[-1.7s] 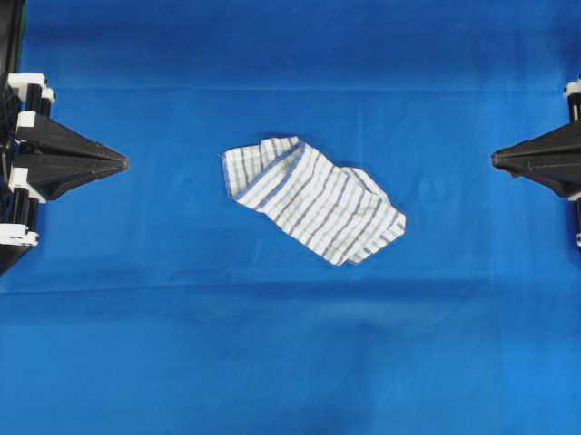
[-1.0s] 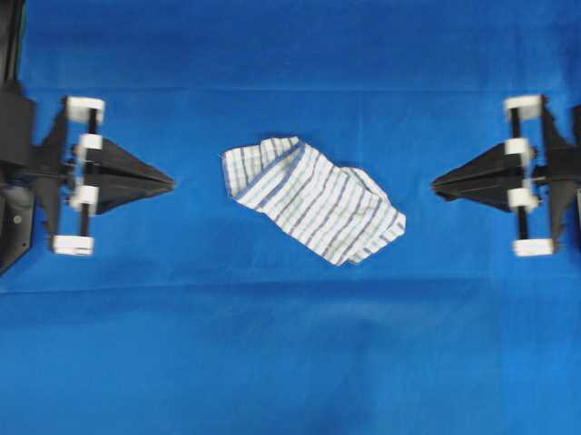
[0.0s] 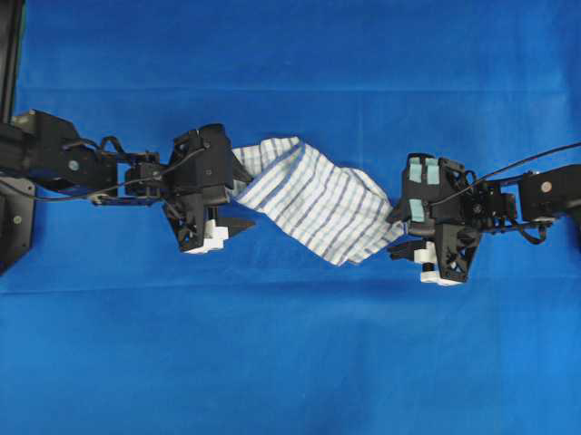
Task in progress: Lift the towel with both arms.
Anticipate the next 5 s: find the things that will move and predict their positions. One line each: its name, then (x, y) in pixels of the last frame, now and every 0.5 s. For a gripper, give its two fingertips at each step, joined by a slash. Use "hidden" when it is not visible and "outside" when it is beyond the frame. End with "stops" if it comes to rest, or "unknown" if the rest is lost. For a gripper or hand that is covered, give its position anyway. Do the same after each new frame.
white towel with blue stripes: (313, 198) (311, 199) (310, 200) (301, 177) (306, 141) (312, 105) (318, 123) (307, 166) stops
robot's left gripper: (255, 173)/(258, 228) (262, 183)/(264, 215) (254, 189)/(255, 194) (247, 159)/(247, 164) (249, 108)/(249, 115) (236, 89)/(237, 97) (234, 51)/(237, 135) (240, 114)/(242, 182) (250, 158)/(253, 213) (257, 179)/(260, 228) (257, 179)/(260, 225)
robot's right gripper: (390, 260)/(391, 210) (384, 254)/(385, 217) (376, 236)/(376, 217) (382, 185)/(383, 162) (419, 102)/(422, 72) (431, 83)/(435, 50) (424, 114)/(436, 19) (397, 161)/(405, 88) (378, 212)/(383, 154) (369, 235)/(372, 183) (366, 240)/(368, 190)

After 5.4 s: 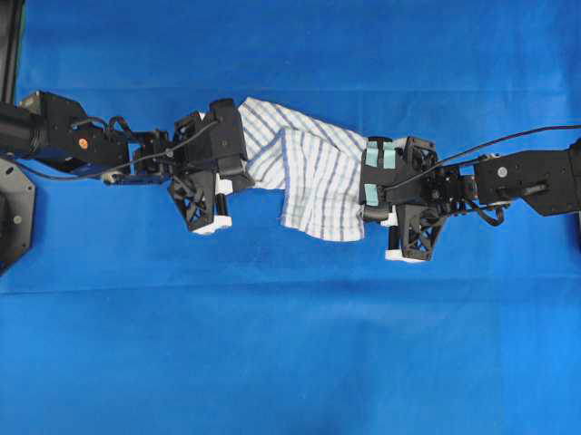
white towel with blue stripes: (302, 169) (299, 167) (307, 164) (308, 133) (308, 102) (313, 107) (322, 186) stops
robot's left gripper: (256, 176)/(256, 180) (254, 171)/(255, 175) (245, 142)/(246, 147) (215, 94)/(216, 100) (201, 59)/(202, 66) (211, 83)/(209, 119) (205, 57)/(201, 152) (232, 117)/(229, 193) (254, 157)/(252, 219) (275, 184)/(275, 239) (277, 202)/(276, 233)
robot's right gripper: (366, 223)/(367, 203) (360, 214)/(361, 192) (374, 170)/(376, 144) (409, 92)/(414, 58) (439, 42)/(445, 2) (441, 54)/outside (432, 84)/outside (397, 164)/(410, 96) (384, 203)/(395, 147) (377, 231)/(386, 180) (376, 227)/(383, 194)

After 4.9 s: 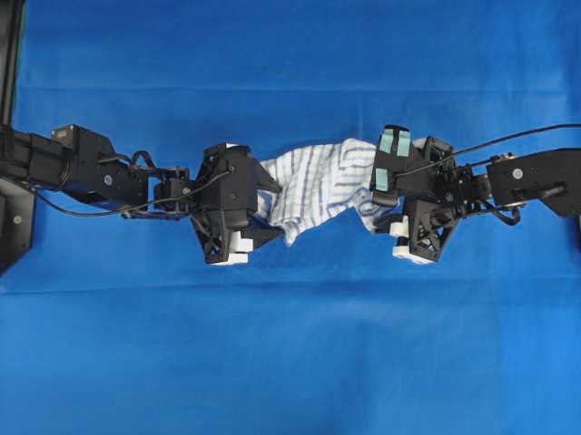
white towel with blue stripes: (323, 186) (320, 185) (311, 140) (301, 95) (286, 56) (283, 53) (286, 104) (289, 160) stops
robot's left gripper: (280, 193)/(280, 240) (268, 211)/(268, 220) (252, 181)/(252, 191) (207, 101)/(207, 114) (180, 47)/(181, 62) (176, 44)/(177, 59) (173, 3)/(180, 93) (186, 51)/(192, 136) (213, 110)/(219, 177) (234, 144)/(239, 201) (244, 158)/(249, 210)
robot's right gripper: (375, 234)/(384, 188) (376, 217)/(380, 199) (387, 166)/(393, 146) (410, 74)/(420, 48) (414, 19)/outside (415, 12)/outside (404, 41)/outside (396, 84)/(424, 1) (364, 172)/(380, 108) (342, 222)/(352, 169) (333, 239)/(341, 189)

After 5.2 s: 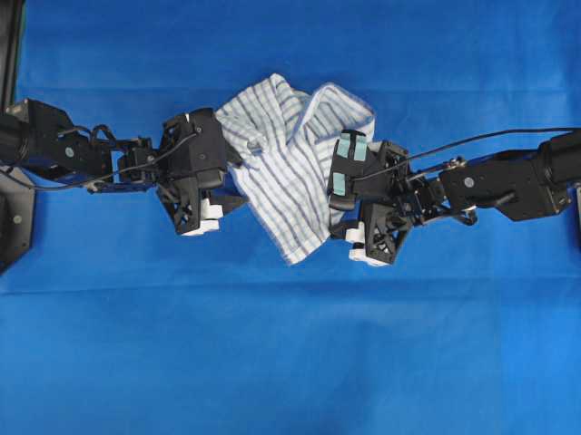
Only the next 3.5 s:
white towel with blue stripes: (289, 160) (289, 158) (288, 155) (278, 126) (272, 96) (277, 64) (281, 128) (283, 177)
robot's left gripper: (245, 160)/(249, 207) (241, 177)/(241, 181) (234, 155)/(235, 160) (204, 110)/(204, 116) (187, 50)/(188, 57) (166, 8)/(167, 17) outside/(166, 39) outside/(157, 78)
robot's right gripper: (331, 239)/(339, 190) (333, 221)/(337, 203) (347, 184)/(352, 163) (369, 104)/(378, 78) (404, 24)/outside outside outside (435, 17)/outside

